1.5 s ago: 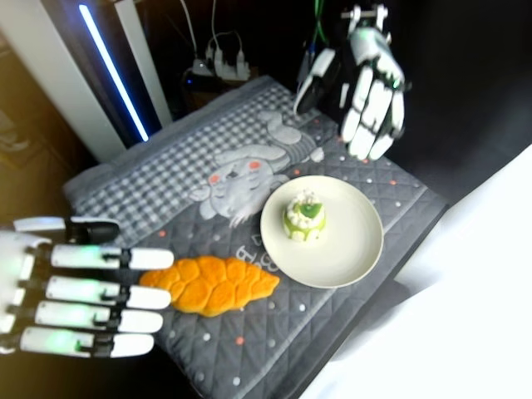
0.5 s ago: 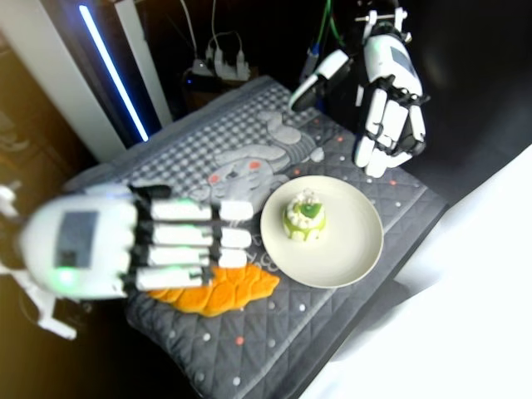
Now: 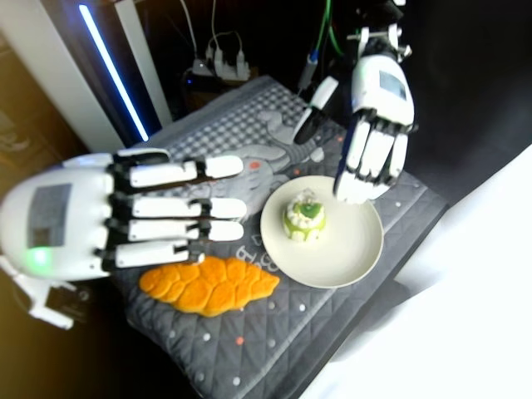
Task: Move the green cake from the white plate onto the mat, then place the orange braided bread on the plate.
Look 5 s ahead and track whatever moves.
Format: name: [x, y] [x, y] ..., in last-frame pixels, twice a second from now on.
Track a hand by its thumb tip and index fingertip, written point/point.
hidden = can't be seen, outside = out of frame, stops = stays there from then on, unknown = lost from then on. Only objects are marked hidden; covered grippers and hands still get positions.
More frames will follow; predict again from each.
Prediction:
green cake: [304, 217] [304, 217] [304, 217] [304, 217] [303, 210] [321, 192] [294, 147] [264, 131] [244, 130] [238, 135] [237, 145]
left robot hand: [168, 156]/[241, 165] [164, 148]/[239, 157] [160, 140]/[237, 149] [162, 134]/[236, 143] [161, 131]/[237, 152] [160, 135]/[236, 149] [160, 135]/[235, 144] [159, 134]/[234, 146] stops
right robot hand: [297, 141]/[340, 198] [282, 155]/[323, 217] [267, 168]/[305, 237] [272, 176]/[308, 244] [284, 189]/[309, 231] [301, 178]/[332, 212] [280, 130]/[298, 164] [254, 111]/[264, 146] [233, 112]/[239, 144] [224, 119]/[230, 146] [214, 127]/[219, 152]

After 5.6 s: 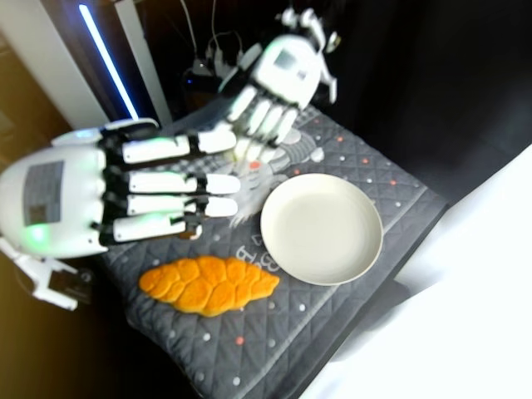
orange braided bread: [209, 284] [209, 284] [209, 284] [209, 284] [211, 286] [214, 294] [213, 300] [207, 288] [198, 261] [196, 240] [236, 215]
left robot hand: [156, 126]/[234, 139] [162, 145]/[245, 155] [167, 196]/[248, 214] [174, 214]/[252, 239] [174, 216]/[254, 251] [180, 230]/[256, 270] [185, 258]/[256, 293] [188, 282]/[244, 301] [184, 266]/[223, 279] [181, 242]/[220, 254] [221, 213]/[258, 224]
right robot hand: [221, 91]/[220, 133] [266, 81]/[293, 121] [288, 68]/[334, 91] [301, 52]/[357, 61] [300, 49]/[358, 57] [301, 48]/[358, 56] [301, 47]/[358, 56] [301, 48]/[358, 56] [301, 49]/[358, 57] [300, 51]/[356, 60] [294, 57]/[346, 67]

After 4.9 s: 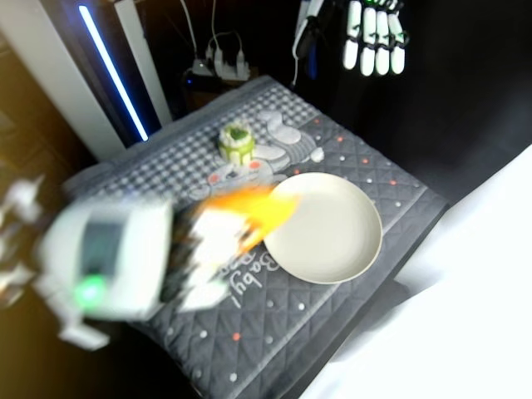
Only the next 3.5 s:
orange braided bread: [228, 220] [271, 195] [315, 170] [340, 160] [337, 168] [320, 204] [322, 216] [322, 225]
left robot hand: [212, 218]/[248, 229] [259, 192]/[297, 207] [306, 166]/[346, 186] [333, 154]/[373, 176] [336, 163]/[370, 183] [323, 194]/[352, 210] [311, 185]/[355, 194] [301, 178]/[357, 180]
right robot hand: [296, 57]/[349, 68] [287, 58]/[334, 64] [279, 59]/[319, 59] [272, 56]/[310, 52] [267, 52]/[303, 41] [265, 52]/[301, 38] [263, 50]/[300, 43] [261, 48]/[299, 47]

